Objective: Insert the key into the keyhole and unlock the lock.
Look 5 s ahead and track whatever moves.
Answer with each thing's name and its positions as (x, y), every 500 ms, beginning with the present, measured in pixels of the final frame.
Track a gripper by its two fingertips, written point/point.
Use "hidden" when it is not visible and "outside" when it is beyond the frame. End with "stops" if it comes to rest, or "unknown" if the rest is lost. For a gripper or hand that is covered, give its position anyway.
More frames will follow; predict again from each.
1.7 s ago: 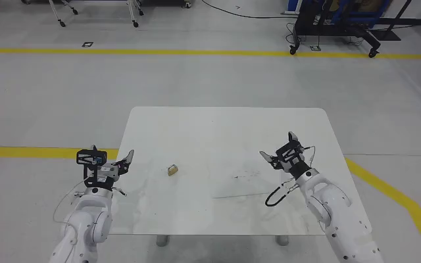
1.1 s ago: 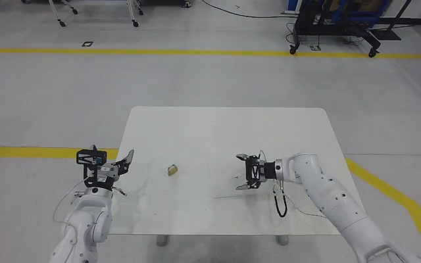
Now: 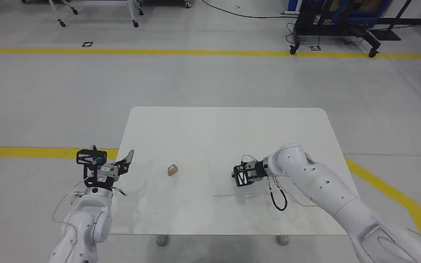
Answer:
small silver key: (234, 176) (237, 171) (240, 165) (237, 168) (232, 171) (230, 161) (232, 149) (230, 143) (225, 142) (219, 143) (218, 143)
robot's left gripper: (94, 146)/(137, 151) (94, 146)/(137, 150) (94, 146)/(137, 150) (94, 146)/(137, 150) (94, 146)/(137, 150) (94, 146)/(137, 150) (98, 143)/(140, 149) (152, 136)/(157, 137) (186, 147)/(163, 129) (203, 145)/(173, 117) (213, 142)/(211, 138)
robot's right gripper: (234, 177)/(233, 177) (237, 169)/(236, 168) (240, 166)/(240, 166) (235, 173)/(235, 173) (232, 172)/(232, 171) (233, 153)/(233, 153) (235, 150)/(235, 150) (234, 134)/(234, 134) (228, 135)/(228, 135) (219, 140)/(219, 140) (220, 138)/(220, 138)

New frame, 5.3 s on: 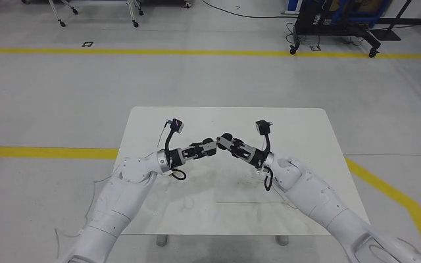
small silver key: (217, 143) (216, 142) (214, 141) (213, 140) (211, 153) (208, 166) (208, 170) (209, 169) (210, 169) (214, 164) (218, 160)
robot's left gripper: (216, 144)/(217, 142) (217, 146)/(218, 146) (218, 145)/(218, 145) (211, 143)/(211, 143) (203, 160)/(203, 160) (205, 171)/(206, 171) (205, 170)/(205, 170) (208, 168)/(208, 168) (208, 167)/(208, 167) (202, 160)/(207, 163) (157, 147)/(181, 157)
robot's right gripper: (219, 138)/(219, 138) (219, 138)/(219, 138) (219, 139)/(219, 139) (220, 143)/(220, 137) (216, 157)/(221, 145) (210, 163)/(212, 157) (210, 169)/(210, 164) (210, 170)/(210, 166) (211, 169)/(211, 168) (212, 166)/(212, 166) (222, 160)/(222, 160)

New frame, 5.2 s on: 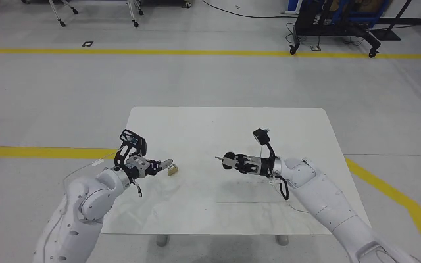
robot's left gripper: (147, 145)/(175, 162) (147, 151)/(174, 173) (157, 157)/(175, 180) (166, 159)/(175, 171) (173, 162)/(177, 168) (174, 165)/(174, 165) (174, 166)/(175, 167) (170, 165)/(175, 172) (173, 169)/(173, 170) (172, 164)/(177, 171) (176, 166)/(176, 166)

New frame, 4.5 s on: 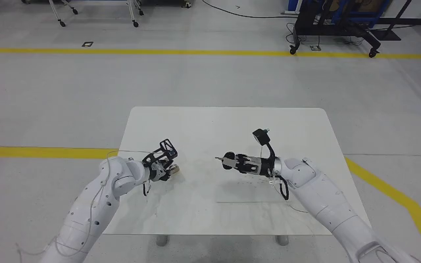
brass padlock: (174, 169) (175, 163) (177, 157) (183, 150) (191, 144) (205, 148) (208, 147) (211, 152) (195, 149) (194, 143) (197, 134)
small silver key: (220, 158) (220, 158) (219, 158) (216, 156) (209, 156) (211, 141) (214, 136) (218, 129) (211, 140) (211, 143) (211, 144)
robot's left gripper: (172, 164)/(177, 171) (176, 166)/(176, 166) (176, 158)/(176, 158) (180, 142)/(180, 142) (184, 138)/(184, 138) (201, 142)/(201, 142) (205, 143)/(205, 143) (209, 149)/(209, 149) (202, 141)/(202, 141) (199, 138)/(199, 138) (205, 127)/(205, 127)
robot's right gripper: (222, 160)/(222, 160) (222, 160)/(222, 160) (222, 160)/(222, 160) (217, 159)/(217, 159) (212, 160)/(212, 159) (215, 139)/(215, 139) (217, 139)/(217, 138) (220, 131)/(220, 131) (212, 143)/(212, 143) stops

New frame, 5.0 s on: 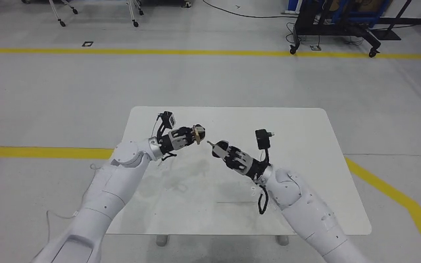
brass padlock: (197, 134) (203, 132) (208, 130) (212, 129) (212, 130) (213, 130) (214, 130) (213, 130) (212, 129) (214, 131) (214, 132)
small silver key: (211, 144) (213, 144) (214, 144) (214, 145) (215, 145) (218, 143) (220, 139) stops
robot's left gripper: (205, 127)/(205, 127) (209, 125)/(209, 125) (211, 121)/(211, 121) (215, 120)/(215, 120) (215, 123)/(215, 123) (216, 123)/(216, 123) (217, 124)/(217, 124) (216, 123)/(216, 122) (215, 122)/(215, 122) (217, 125)/(217, 125) (218, 126)/(218, 126)
robot's right gripper: (213, 146)/(213, 146) (215, 148)/(215, 147) (224, 147)/(224, 146) (215, 146)/(215, 146) (217, 146)/(217, 145) (218, 144)/(218, 144) (220, 140)/(220, 140) (222, 137)/(222, 137) (223, 137)/(223, 137) (225, 135)/(225, 135) (221, 138)/(222, 138)

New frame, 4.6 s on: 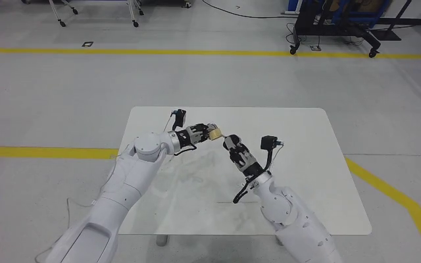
small silver key: (224, 137) (221, 138) (218, 140) (216, 142) (217, 144) (218, 143) (217, 144) (216, 149) (218, 150) stops
robot's right gripper: (226, 136)/(226, 136) (220, 139)/(221, 139) (219, 139)/(219, 139) (214, 144)/(214, 144) (215, 147)/(215, 147) (215, 146)/(215, 146) (215, 146)/(215, 146) (212, 155)/(213, 155) (215, 155)/(215, 155) stops

